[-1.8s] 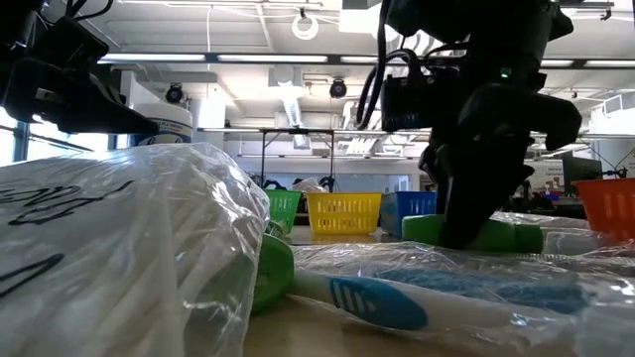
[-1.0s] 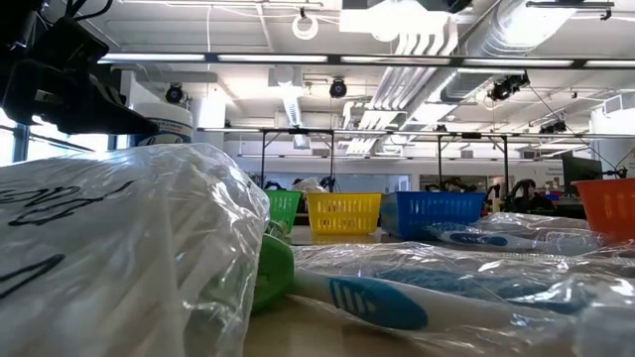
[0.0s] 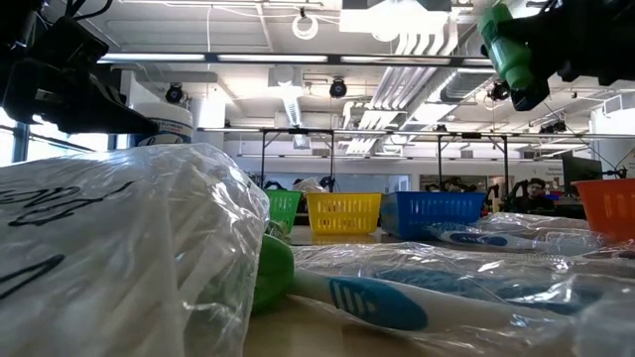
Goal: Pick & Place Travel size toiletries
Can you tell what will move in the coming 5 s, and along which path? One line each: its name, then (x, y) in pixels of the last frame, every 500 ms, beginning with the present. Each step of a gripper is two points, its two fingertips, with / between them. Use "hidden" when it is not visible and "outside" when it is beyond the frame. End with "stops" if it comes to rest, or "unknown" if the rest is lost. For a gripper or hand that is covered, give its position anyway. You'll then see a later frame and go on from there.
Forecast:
small green bottle: (506, 47) (502, 40) (456, 66) hidden hidden hidden hidden hidden hidden hidden hidden
robot's left gripper: (158, 127)/(158, 127) (157, 127)/(157, 127) (158, 125)/(158, 125) (159, 122)/(159, 122) (159, 122)/(159, 122) (158, 122)/(158, 122) (158, 124)/(158, 124) (158, 124)/(158, 124) (158, 124)/(158, 124) (158, 123)/(158, 123) (166, 63)/(166, 63)
robot's right gripper: (497, 26)/(484, 44) (493, 21)/(482, 38) (439, 59)/(440, 68) (410, 167)/(418, 172) (399, 204)/(408, 209) (394, 200)/(407, 209) (393, 85)/(396, 99) outside outside (498, 34)/(498, 34) (506, 37)/(506, 37)

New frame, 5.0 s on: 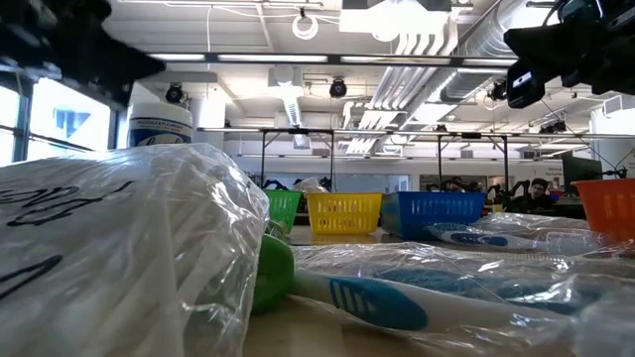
plastic-wrapped blue toothbrush: (461, 277) (461, 277) (461, 277) (460, 276) (459, 276) (470, 269) hidden hidden hidden (145, 18) (174, 73)
plastic-wrapped white and teal toothbrush: (468, 313) (468, 313) (468, 313) (464, 313) (459, 313) (452, 311) stops
robot's left gripper: (166, 63)/(166, 63) (258, 41)/(257, 40) (456, 87)/(450, 52) (540, 186)/(560, 156) (544, 287)/(572, 303) (481, 324)/(490, 353) (486, 233)/(485, 234) outside outside (184, 4)/(183, 1) (179, 86)/(178, 83)
robot's right gripper: (506, 37)/(506, 37) (495, 51)/(495, 52) (495, 55)/(495, 55) (495, 63)/(495, 63) (495, 65)/(495, 65) (495, 66)/(495, 66) (495, 66)/(495, 66) (498, 65)/(498, 65) (498, 55)/(498, 55) stops

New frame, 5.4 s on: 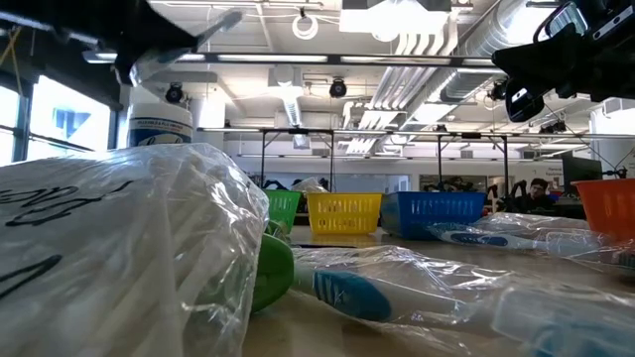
plastic-wrapped blue toothbrush: (187, 46) (253, 27) (300, 107) (316, 158) (322, 179) (323, 188) (325, 194) stops
robot's left gripper: (200, 44)/(200, 42) (261, 38)/(263, 37) (312, 116)/(314, 114) (318, 172)/(320, 171) (322, 184)/(325, 182) (322, 189)/(325, 188) (320, 195)/(338, 184) (332, 179)/(353, 161) (273, 62)/(285, 45) (183, 9)/(183, 8) (166, 53)/(166, 53)

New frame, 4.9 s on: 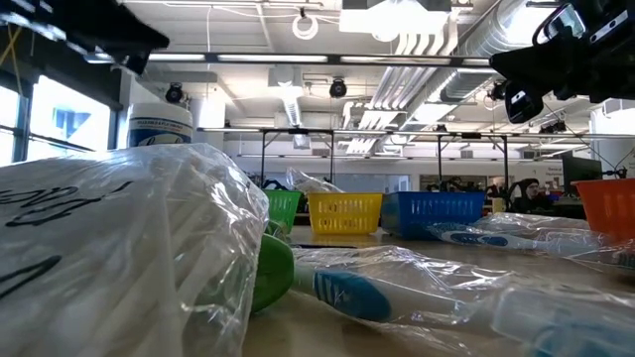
dark blue razor: (316, 246) (316, 246) (316, 246) (316, 246) (316, 246) (316, 246) (316, 245) (315, 243) (312, 215) (322, 2) hidden
robot's left gripper: (168, 41)/(168, 41) (148, 65)/(148, 65) (148, 106)/(148, 106) (156, 103)/(156, 103) stops
robot's right gripper: (491, 63)/(491, 63) (491, 66)/(491, 66) (490, 81)/(489, 81) (459, 82)/(459, 82) (381, 111)/(381, 111) (323, 187)/(313, 189) (322, 268)/(316, 257) (325, 276)/(324, 275) (315, 214)/(315, 213) outside outside

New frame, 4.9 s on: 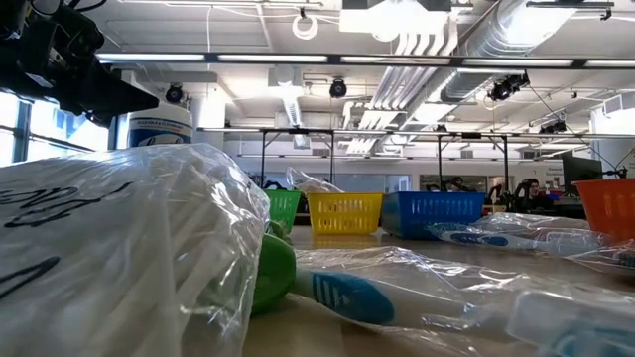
dark blue razor: hidden hidden hidden (410, 16) (319, 71) (260, 141) (255, 169) (259, 181) hidden hidden hidden
robot's right gripper: outside outside outside/(511, 1) (446, 19)/(445, 22) (337, 79)/(337, 81) (268, 136)/(270, 137) (265, 181)/(267, 182) (262, 181)/(264, 182) (257, 195)/(260, 196) (236, 152)/(244, 158) outside

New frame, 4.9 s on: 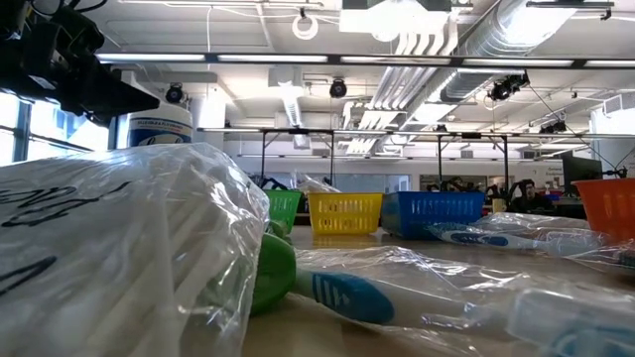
robot's left gripper: (158, 104)/(158, 104) (158, 104)/(158, 104) (158, 104)/(158, 104) (158, 104)/(158, 104) (158, 104)/(158, 104) (164, 29)/(164, 29) (253, 29)/(247, 13) (294, 61)/outside (228, 137)/(184, 59) (206, 173)/(139, 92) (211, 239)/(147, 200)
robot's right gripper: outside outside outside outside (503, 29)/(503, 29) stops

